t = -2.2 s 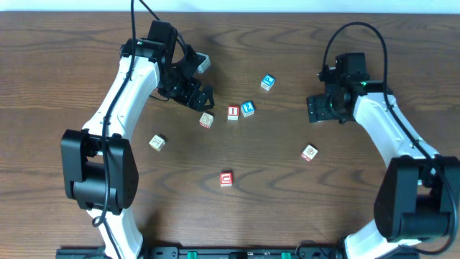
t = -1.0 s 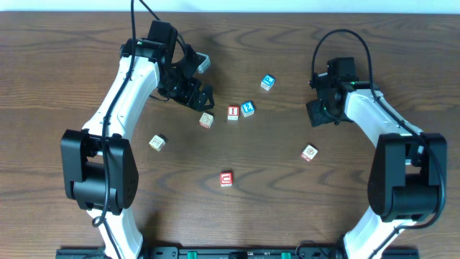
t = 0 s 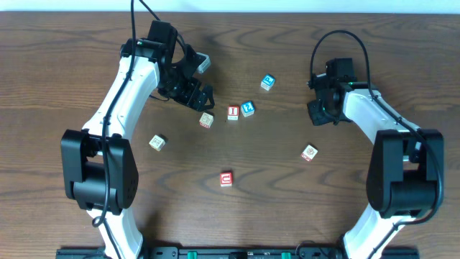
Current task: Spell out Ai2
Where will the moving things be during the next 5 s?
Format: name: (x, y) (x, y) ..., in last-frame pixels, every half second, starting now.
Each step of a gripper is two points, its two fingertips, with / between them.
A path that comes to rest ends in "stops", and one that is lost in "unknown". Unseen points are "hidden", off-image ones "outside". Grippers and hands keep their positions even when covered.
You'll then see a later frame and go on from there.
cream wooden picture block: (206, 120) (206, 120) (206, 120) hidden hidden hidden hidden (173, 109) stops
robot's left gripper: (188, 95)/(212, 106) (189, 95)/(213, 106) (196, 101)/(219, 118) (189, 108)/(212, 125) (195, 108)/(213, 121) (188, 107)/(208, 121) (157, 104)/(179, 117) (124, 98)/(155, 102) (92, 82)/(134, 81) (59, 96)/(103, 86) (64, 93)/(106, 83)
robot's right gripper: (316, 116)/(324, 114) (313, 102)/(321, 100) (305, 82)/(313, 80) (305, 84)/(313, 82) (305, 84)/(313, 82) (305, 84)/(313, 82) (303, 84)/(312, 83) (278, 72)/(286, 69) (222, 82)/(230, 77) (202, 112)/(210, 109) (210, 114)/(218, 112)

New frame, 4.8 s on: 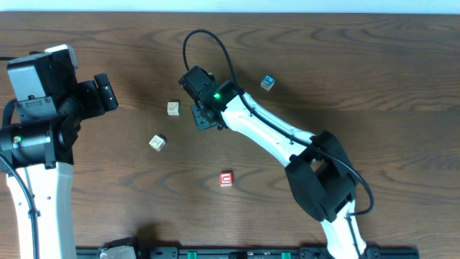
robot's right gripper: (208, 117)/(216, 114) (214, 111)/(222, 109) (216, 109)/(224, 108) (217, 110)/(225, 109) (216, 114)/(224, 113) (216, 114)/(224, 113) (215, 114)/(225, 112) (214, 113)/(226, 112) (211, 107)/(224, 105) (212, 101)/(212, 101) (204, 112)/(204, 112)

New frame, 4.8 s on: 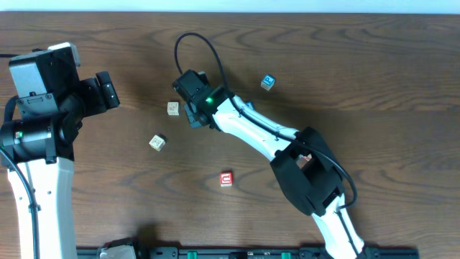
robot's right gripper: (204, 112)/(204, 112) (207, 110)/(207, 110) (210, 113)/(210, 113) (212, 113)/(212, 113) (214, 112)/(214, 112) (216, 111)/(216, 111) (219, 110)/(219, 110) (213, 98)/(213, 98) (228, 103)/(228, 103) (241, 116)/(241, 116) (241, 127)/(241, 127)

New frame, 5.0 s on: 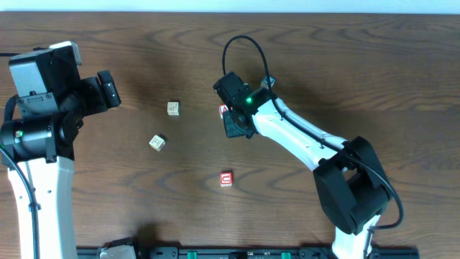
robot's right gripper: (241, 127)/(241, 127) (238, 127)/(238, 127) (236, 126)/(236, 126) (236, 121)/(236, 121) (235, 118)/(235, 118) (230, 113)/(230, 113) (279, 86)/(279, 86) (270, 111)/(270, 111) (260, 107)/(260, 107) (253, 108)/(253, 108) (259, 108)/(259, 108)

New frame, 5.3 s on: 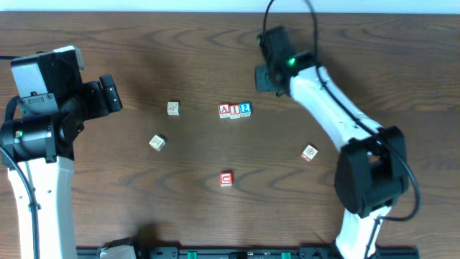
robot's left gripper: (73, 95)/(114, 87) (84, 106)/(133, 113) (114, 128)/(160, 151) (115, 130)/(160, 153) (95, 143)/(145, 161) (110, 161)/(150, 173) (109, 170)/(147, 170) (113, 176)/(148, 172) stops
robot's right gripper: (271, 77)/(271, 77) (313, 87)/(313, 87) (324, 152)/(368, 148) (324, 154)/(370, 151) (324, 155)/(370, 151) (324, 155)/(370, 151) (324, 155)/(369, 151) (324, 155)/(370, 151) (324, 155)/(369, 151) (326, 155)/(373, 151) (334, 170)/(379, 166)

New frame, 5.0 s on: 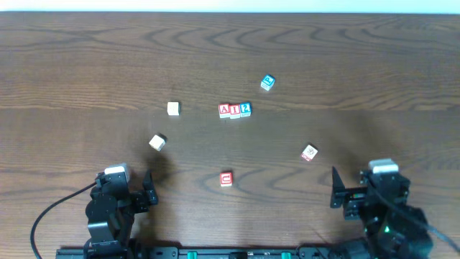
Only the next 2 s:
robot's right gripper: (334, 170)/(379, 166) (321, 180)/(359, 177) (315, 184)/(352, 179) stops

